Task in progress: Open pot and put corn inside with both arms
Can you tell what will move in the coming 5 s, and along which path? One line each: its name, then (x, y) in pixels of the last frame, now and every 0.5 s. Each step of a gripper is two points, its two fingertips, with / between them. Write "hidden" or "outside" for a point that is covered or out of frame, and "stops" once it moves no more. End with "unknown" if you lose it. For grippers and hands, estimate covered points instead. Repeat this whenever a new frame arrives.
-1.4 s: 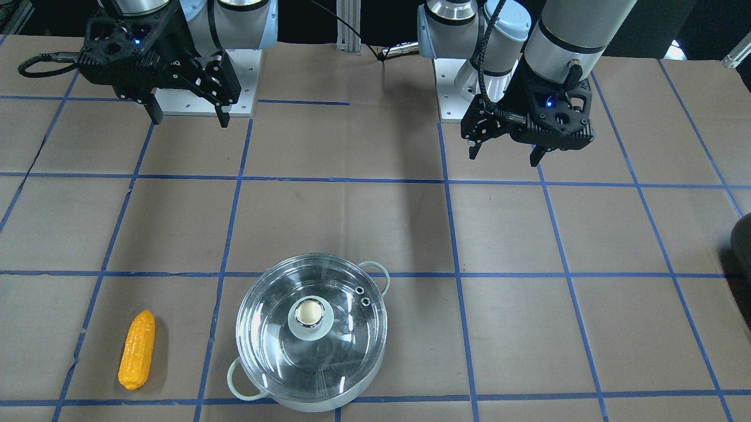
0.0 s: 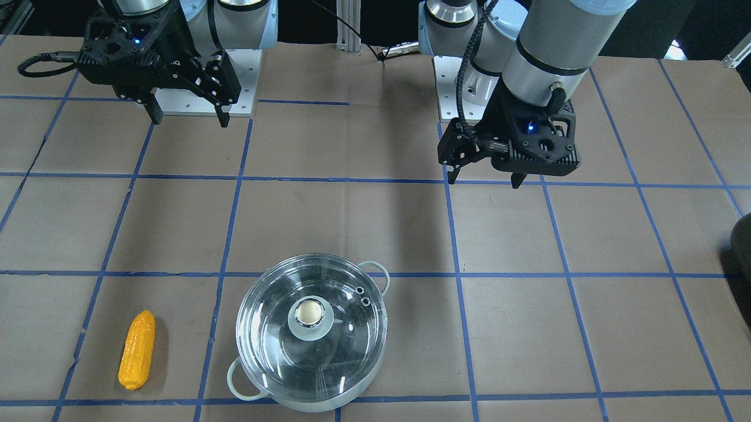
glass pot lid: (311, 326) (311, 326) (311, 326) (311, 326) (311, 326) (309, 325) (328, 324) (410, 326) (492, 328) (513, 334) (527, 339)
yellow corn cob: (137, 349) (137, 349) (137, 349) (137, 349) (137, 349) (137, 349) (137, 349) (137, 349) (137, 349) (137, 349) (154, 346)
robot's left gripper: (508, 186)/(450, 182) (423, 226)/(363, 222) (367, 270)/(309, 268) (351, 298)/(293, 297) (334, 308)/(278, 306) (319, 311)/(288, 310) (321, 304)/(290, 302) (393, 304)/(360, 302) (502, 316)/(473, 313) (549, 321)/(524, 318) (540, 328)/(518, 324)
robot's right gripper: (225, 126)/(163, 123) (225, 126)/(164, 123) (225, 126)/(164, 123) (225, 126)/(164, 123) (226, 127)/(165, 124) (225, 126)/(164, 124) (225, 135)/(164, 132) (193, 221)/(136, 218) (166, 331)/(113, 333) (160, 357)/(113, 360) (155, 356)/(129, 359)

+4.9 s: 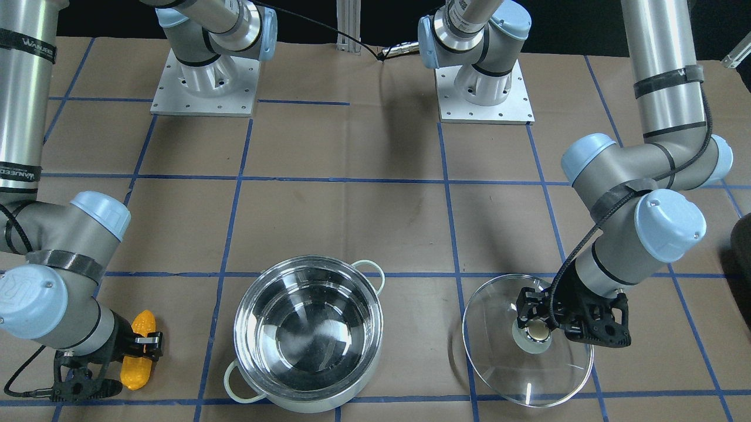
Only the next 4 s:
yellow corn cob: (137, 349) (196, 338) (254, 327) (295, 325) (314, 335) (324, 340) stops
robot's left gripper: (543, 327)/(520, 324) (540, 328)/(516, 324) (566, 313)/(520, 306) (555, 224)/(503, 216) (531, 175)/(474, 163) (532, 176)/(475, 164) (534, 175)/(477, 163) (549, 170)/(491, 162) (552, 170)/(495, 162)
robot's right gripper: (159, 356)/(124, 359) (139, 350)/(117, 351) (233, 315)/(209, 317) (325, 333)/(301, 336) (336, 336)/(315, 340) (335, 337)/(313, 341) (336, 309)/(281, 319) (243, 200)/(182, 205) (229, 157)/(171, 159)

